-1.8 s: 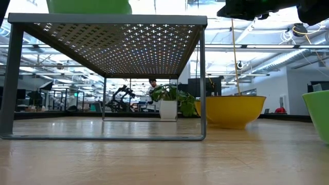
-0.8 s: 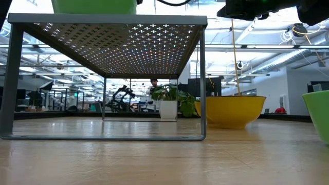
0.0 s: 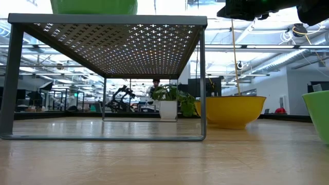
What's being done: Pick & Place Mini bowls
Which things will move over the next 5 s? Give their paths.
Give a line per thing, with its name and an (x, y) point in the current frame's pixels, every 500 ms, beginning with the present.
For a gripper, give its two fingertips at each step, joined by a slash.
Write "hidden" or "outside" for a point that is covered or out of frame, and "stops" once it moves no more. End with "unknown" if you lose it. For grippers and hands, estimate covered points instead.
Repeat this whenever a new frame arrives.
robot's left gripper: outside outside outside outside (110, 4)/(112, 1) outside outside outside stops
robot's right gripper: (217, 13)/(225, 14) outside outside outside outside outside outside outside outside outside outside

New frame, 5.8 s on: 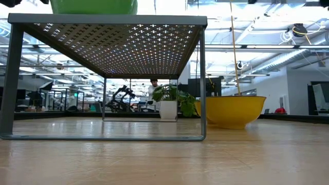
green bowl: hidden (181, 5) (184, 4) (182, 5) (168, 4) (147, 2) hidden hidden hidden hidden hidden
robot's left gripper: outside outside outside outside outside outside outside outside outside (117, 10)/(117, 10) (115, 11)/(115, 11)

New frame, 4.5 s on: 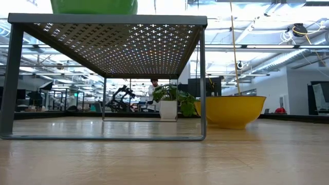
robot's left gripper: (117, 10)/(117, 10) (115, 11)/(115, 11) (117, 14)/(114, 8) (121, 13)/(117, 3) (117, 13)/(117, 13) outside outside outside (122, 8)/(122, 7) stops
robot's right gripper: outside outside outside outside outside outside (212, 18)/(224, 12) (182, 44)/(189, 45) (228, 76)/(230, 75) (240, 106)/(240, 101) (235, 105)/(235, 102)

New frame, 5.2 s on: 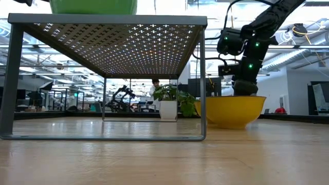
yellow mini bowl: hidden hidden (219, 103) (192, 51) (165, 11) (145, 17) hidden hidden hidden hidden hidden
robot's right gripper: (235, 104)/(235, 103) (235, 106)/(235, 106) (227, 97)/(227, 97) (212, 63)/(212, 63) outside (161, 28)/(161, 28) (168, 42)/(168, 42) (169, 42)/(169, 42) (167, 41)/(166, 41) (167, 23)/(166, 23) (191, 4)/(190, 10)

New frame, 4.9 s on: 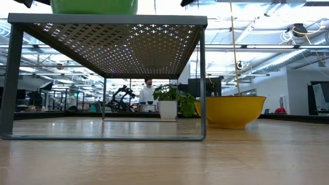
robot's right gripper: (183, 1)/(182, 6) (211, 50)/(209, 52) (231, 90)/(228, 89) (235, 101)/(232, 99) (233, 101)/(230, 99) (231, 98)/(230, 97) (227, 81)/(230, 81) (226, 93)/(230, 93) (229, 104)/(233, 105) (238, 106)/(240, 106) (244, 106)/(246, 106)

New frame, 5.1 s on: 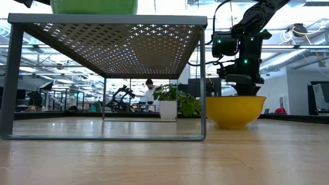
yellow mini bowl: hidden hidden hidden (198, 57) (165, 13) (151, 8) hidden hidden hidden hidden hidden
robot's right gripper: (244, 106)/(246, 106) (243, 105)/(244, 105) (235, 91)/(235, 91) (205, 43)/(205, 43) outside (158, 11)/(158, 11) (165, 29)/(165, 29) (167, 41)/(167, 41) (166, 47)/(166, 49) (162, 43)/(163, 47) (158, 33)/(158, 36)

